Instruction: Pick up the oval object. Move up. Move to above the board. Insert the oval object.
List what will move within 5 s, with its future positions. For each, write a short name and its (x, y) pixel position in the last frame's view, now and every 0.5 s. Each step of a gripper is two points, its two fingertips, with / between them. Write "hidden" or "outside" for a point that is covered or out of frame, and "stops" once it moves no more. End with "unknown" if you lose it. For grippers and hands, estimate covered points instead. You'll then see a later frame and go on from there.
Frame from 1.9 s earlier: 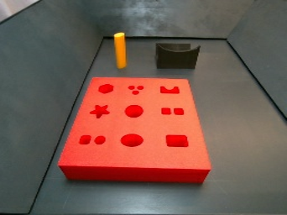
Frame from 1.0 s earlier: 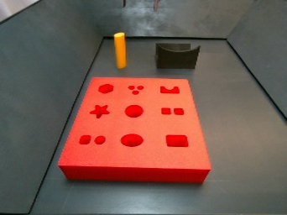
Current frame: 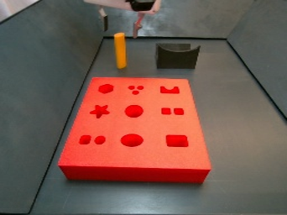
yellow oval peg: (120, 50) (117, 50) (115, 49) (115, 48) (115, 48) (115, 44) (111, 28) (99, 16) (93, 8) (93, 1) (113, 2)
gripper: (136, 37)/(110, 31) (129, 39)/(103, 34) (123, 43)/(108, 40) (121, 42)/(110, 40) (121, 42)/(110, 40) (122, 37)/(110, 35) (119, 22)/(106, 20) (104, 2)/outside outside outside outside

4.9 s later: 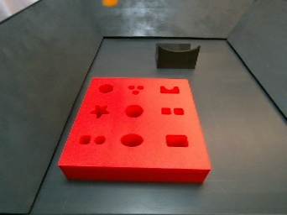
yellow oval peg: (110, 2) (126, 3) (139, 8) (156, 37) (152, 59) (143, 77) (136, 88) (135, 88) (131, 89) (130, 90) (129, 90)
gripper: outside outside outside (175, 21)/(148, 20) (168, 59)/(145, 59) (154, 72)/(131, 72) (149, 78)/(126, 78) (148, 78)/(126, 78) (143, 80)/(121, 80) (140, 82)/(118, 82) (143, 81)/(121, 80)

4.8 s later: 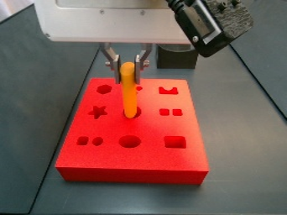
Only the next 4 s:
yellow oval peg: (129, 90) (129, 91) (130, 91) (131, 90) (132, 89) (132, 89) (131, 92) (127, 104) (119, 109)
red board with shaped holes: (134, 130) (134, 130) (134, 130) (134, 130) (134, 130) (134, 130) (133, 130) (131, 130) (123, 131)
gripper: (142, 81)/(120, 81) (143, 82)/(120, 81) (143, 82)/(121, 82) (146, 77)/(124, 77) (145, 79)/(122, 79) (145, 79)/(123, 79) (144, 83)/(122, 82) (137, 98)/(117, 97) (129, 105)/(109, 104)

